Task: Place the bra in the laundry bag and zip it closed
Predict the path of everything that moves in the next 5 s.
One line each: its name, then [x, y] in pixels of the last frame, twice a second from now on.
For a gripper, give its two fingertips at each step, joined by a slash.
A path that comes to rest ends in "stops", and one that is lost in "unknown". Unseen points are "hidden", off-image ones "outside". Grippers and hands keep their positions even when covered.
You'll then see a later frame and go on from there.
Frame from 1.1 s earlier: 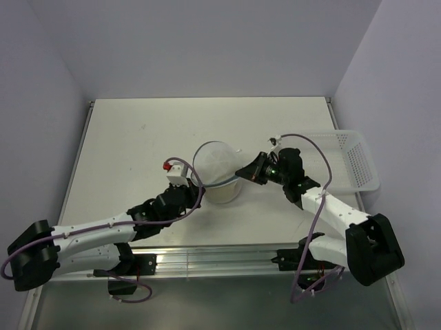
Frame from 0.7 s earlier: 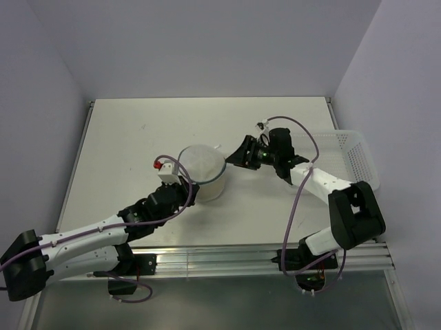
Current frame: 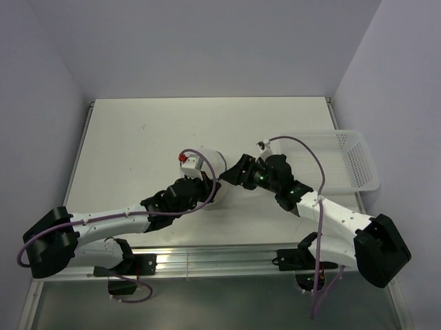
white mesh laundry bag: [208, 176] [210, 174] [212, 172] [205, 174] [212, 173] [213, 172] [214, 170] [211, 169] [208, 168] [207, 168] [209, 164]
robot's left gripper: [220, 184]/[220, 184] [219, 185]/[219, 185] [199, 184]/[199, 184] [200, 186]/[200, 186] [224, 185]/[224, 185] [224, 186]/[224, 186] [200, 188]/[200, 188] [208, 188]/[208, 188] [219, 185]/[219, 185] [209, 185]/[209, 185] [201, 182]/[201, 182]
robot's right gripper: [220, 175]/[231, 179] [221, 173]/[221, 173] [232, 162]/[232, 162] [227, 153]/[240, 156] [223, 170]/[232, 173] [225, 172]/[225, 172] [227, 157]/[227, 157] [219, 163]/[232, 166] [218, 172]/[225, 174] [225, 168]/[225, 168] [222, 166]/[222, 166]

